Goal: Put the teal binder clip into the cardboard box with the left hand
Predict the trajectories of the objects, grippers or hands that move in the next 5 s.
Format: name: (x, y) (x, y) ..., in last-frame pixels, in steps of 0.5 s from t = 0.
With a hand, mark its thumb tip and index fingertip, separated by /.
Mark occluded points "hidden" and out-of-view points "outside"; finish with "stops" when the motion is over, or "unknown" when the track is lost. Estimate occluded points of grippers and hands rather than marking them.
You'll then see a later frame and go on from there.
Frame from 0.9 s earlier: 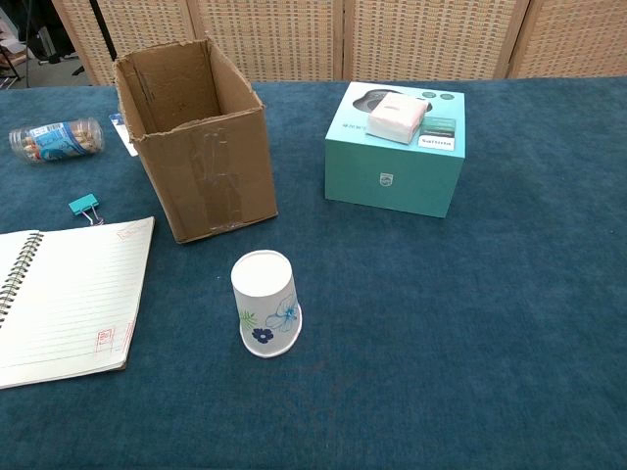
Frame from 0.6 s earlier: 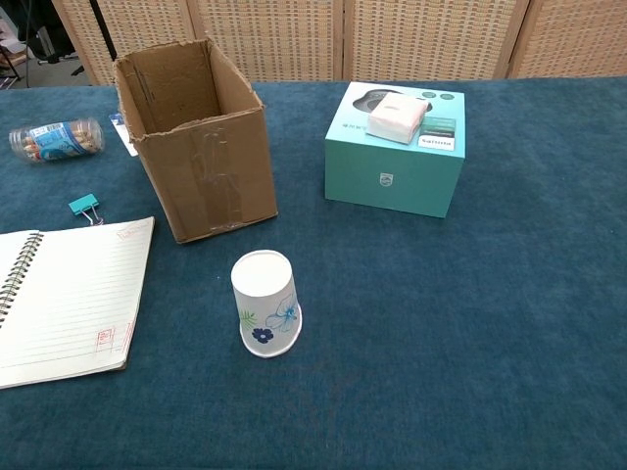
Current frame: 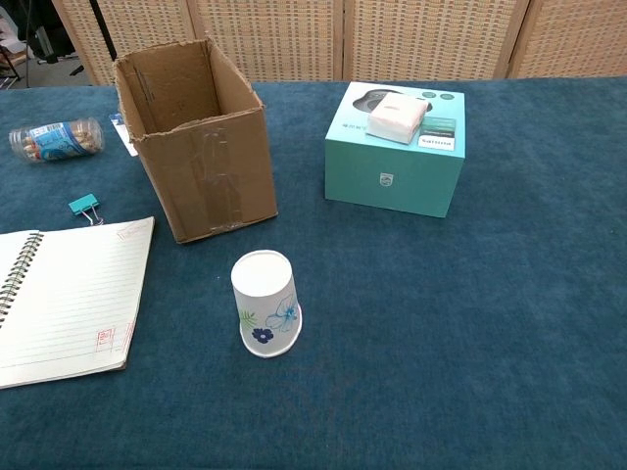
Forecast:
teal binder clip: (86, 209) (86, 209) (86, 209) (86, 209) (86, 209) (86, 209) (86, 209) (86, 209) (86, 208) (84, 206) (74, 204)
left hand: outside outside outside (0, 184)/(15, 135) (26, 206)/(60, 161) (65, 202)/(96, 166) (55, 201)/(90, 170) (61, 212)/(98, 184) (69, 216)/(105, 188) (80, 216)/(108, 195) (72, 211)/(89, 202)

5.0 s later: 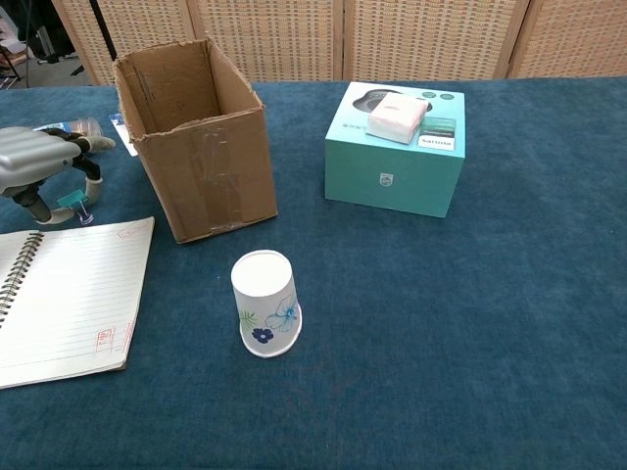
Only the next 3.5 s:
teal binder clip: (74, 204) (59, 159) (34, 61) (95, 39) (163, 38) hidden hidden hidden
left hand: (72, 211)/(89, 202) (57, 167)/(76, 156) (35, 73)/(58, 58) (96, 54)/(115, 32) (164, 53)/(179, 30) (167, 70)/(196, 0) (97, 86)/(122, 0) outside

